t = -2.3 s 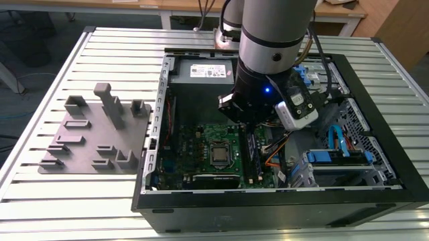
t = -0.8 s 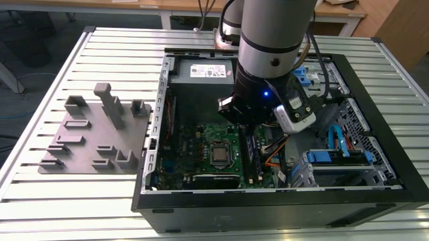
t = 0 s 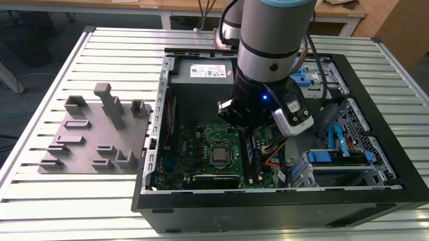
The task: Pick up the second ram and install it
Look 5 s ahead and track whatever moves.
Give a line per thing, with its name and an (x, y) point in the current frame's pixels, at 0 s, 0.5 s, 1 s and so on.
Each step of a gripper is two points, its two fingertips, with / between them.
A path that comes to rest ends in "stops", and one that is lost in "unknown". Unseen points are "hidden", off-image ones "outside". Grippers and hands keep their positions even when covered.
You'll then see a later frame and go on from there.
gripper: (248, 135)/(247, 135) (247, 137)/(247, 137) (247, 138)/(246, 138) (246, 139)/(246, 139) (246, 140)/(246, 140) (246, 141)/(246, 141) (246, 142)/(245, 142) (245, 143)/(245, 143) stops

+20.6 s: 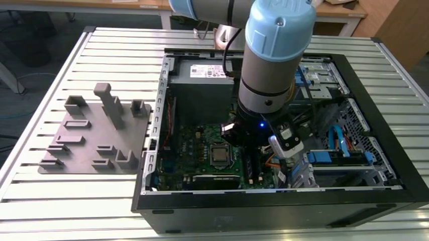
gripper: (249, 153)/(246, 153) (250, 150)/(247, 151) (251, 146)/(247, 146) (249, 140)/(249, 140) (249, 138)/(249, 138) (249, 138)/(249, 138) (249, 138)/(249, 138) (249, 137)/(249, 137) (247, 133)/(247, 133) stops

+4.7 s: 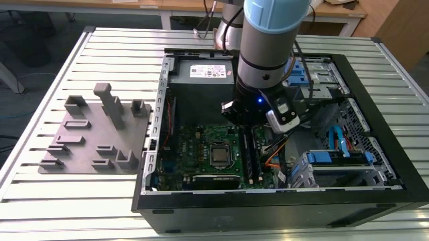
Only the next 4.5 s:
gripper: (246, 132)/(246, 132) (246, 132)/(246, 132) (246, 132)/(246, 132) (246, 132)/(246, 132) (246, 131)/(246, 131) (247, 136)/(247, 136) (248, 143)/(248, 143) (249, 150)/(249, 150) (249, 153)/(249, 153) (249, 154)/(249, 154)

